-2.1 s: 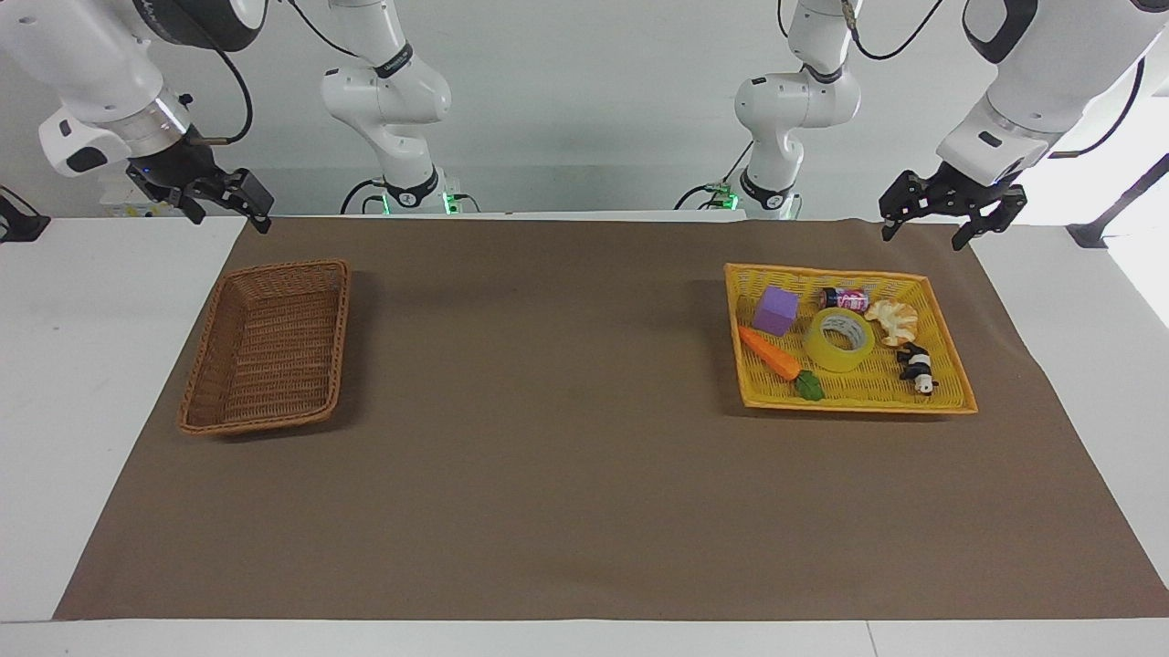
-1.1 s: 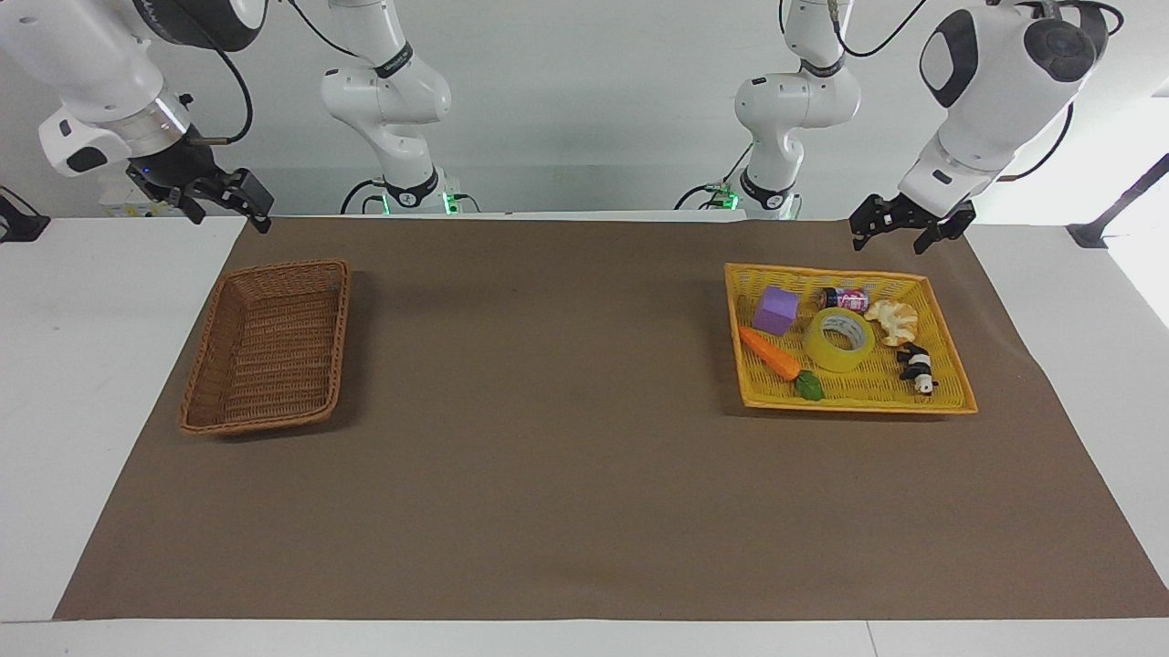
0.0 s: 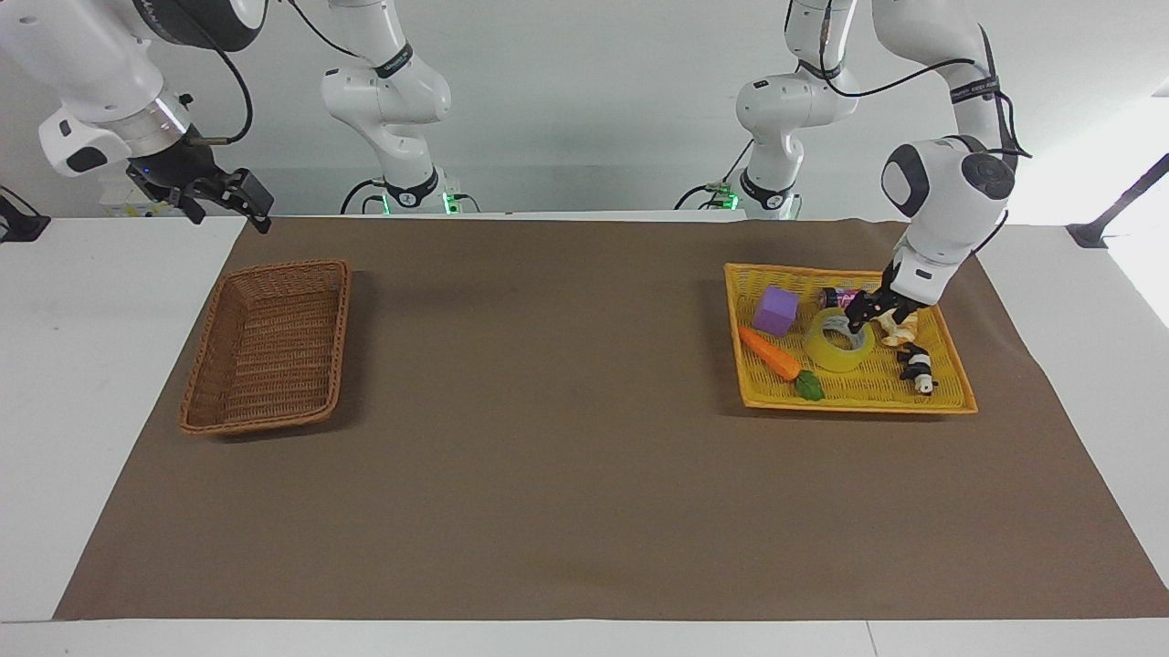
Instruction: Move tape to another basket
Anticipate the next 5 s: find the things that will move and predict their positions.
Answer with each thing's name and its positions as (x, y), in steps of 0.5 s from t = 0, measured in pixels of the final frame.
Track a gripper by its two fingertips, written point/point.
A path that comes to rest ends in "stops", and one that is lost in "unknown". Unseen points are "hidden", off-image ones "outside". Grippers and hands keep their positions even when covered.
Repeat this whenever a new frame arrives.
yellow tape roll: (838, 339) (838, 339) (838, 340) (842, 336) (810, 312) (650, 283) (598, 255) (606, 251) (632, 250) stops
robot's left gripper: (856, 331)/(897, 321) (848, 341)/(884, 335) (841, 349)/(874, 344) (852, 346)/(862, 344) (846, 325)/(857, 324) (661, 298)/(672, 300) (608, 267)/(619, 270) (624, 274)/(635, 278) (648, 269)/(659, 273) stops
robot's right gripper: (202, 219)/(264, 227) (202, 219)/(264, 227) (202, 219)/(264, 227) (202, 219)/(264, 227) (202, 219)/(264, 227) (202, 219)/(264, 227) (202, 219)/(264, 227) (215, 222)/(277, 227) (334, 241)/(390, 220) (468, 244)/(504, 208) (564, 260)/(606, 223)

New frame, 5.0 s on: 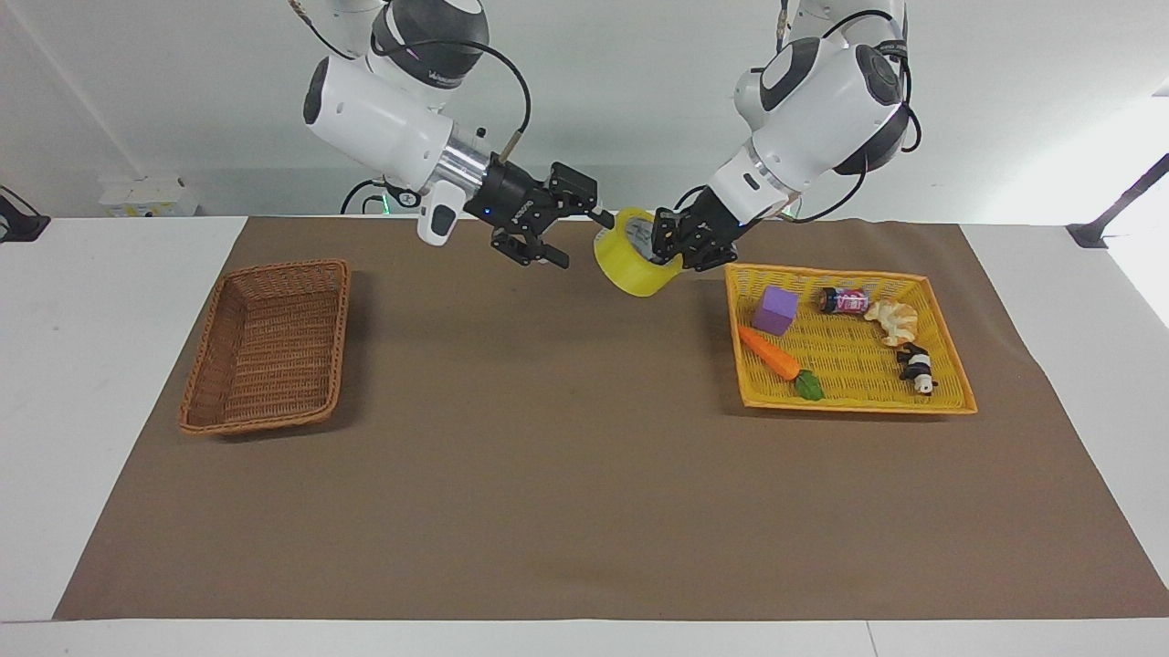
yellow tape roll: (637, 252) (635, 252) (634, 252) (634, 252) (634, 252) (632, 254) (582, 260) (404, 279) (319, 296) (289, 314) (282, 319)
robot's left gripper: (651, 271)/(662, 276) (648, 271)/(660, 275) (647, 271)/(658, 275) (647, 271)/(658, 275) (644, 269)/(660, 275) (673, 233)/(721, 252) (843, 258)/(900, 258) (958, 256)/(1014, 256) (946, 252)/(1003, 255) stops
robot's right gripper: (569, 261)/(611, 224) (595, 254)/(638, 218) (597, 255)/(635, 223) (603, 255)/(628, 235) (603, 255)/(627, 236) (601, 257)/(625, 237) (561, 266)/(584, 246) (366, 292)/(375, 271) (287, 301)/(293, 284) (264, 320)/(270, 305) (259, 328)/(267, 313)

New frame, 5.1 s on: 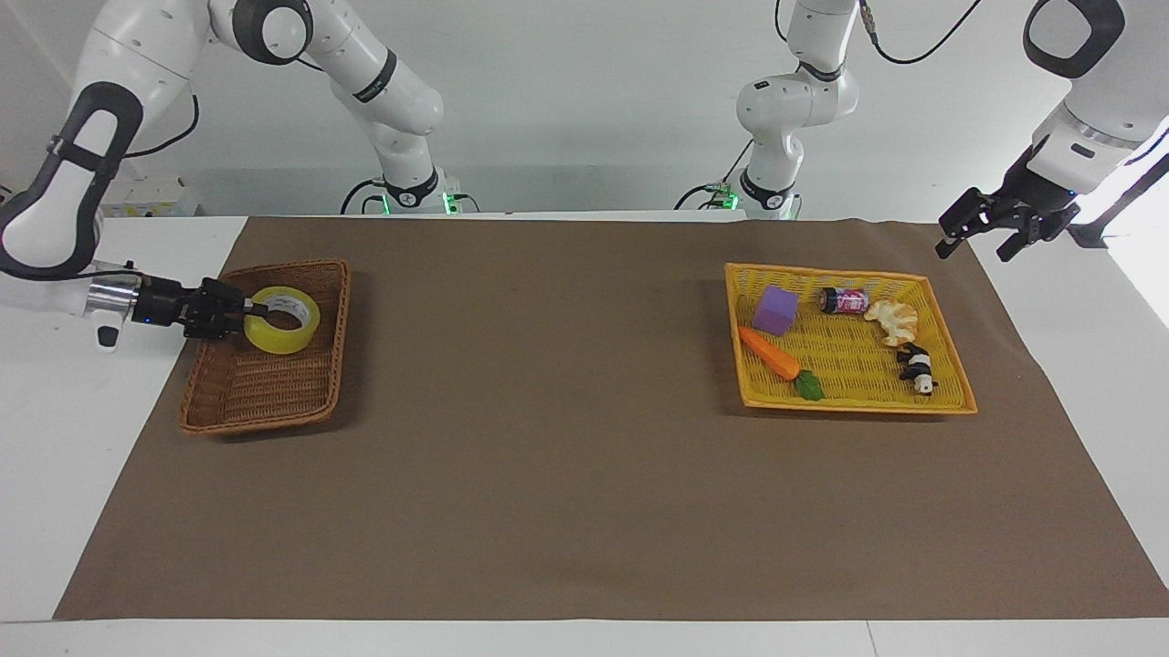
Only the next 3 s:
robot's left gripper: (945, 253)/(1003, 255) (945, 253)/(1003, 255) (945, 253)/(1003, 255) (946, 251)/(1003, 253) (929, 250)/(988, 254) (925, 250)/(987, 254) (913, 240)/(977, 245)
robot's right gripper: (258, 328)/(267, 313) (246, 335)/(261, 307) (226, 337)/(247, 306) (226, 310)/(268, 276) (268, 268)/(329, 254) (212, 239)/(274, 240) (192, 230)/(258, 233)

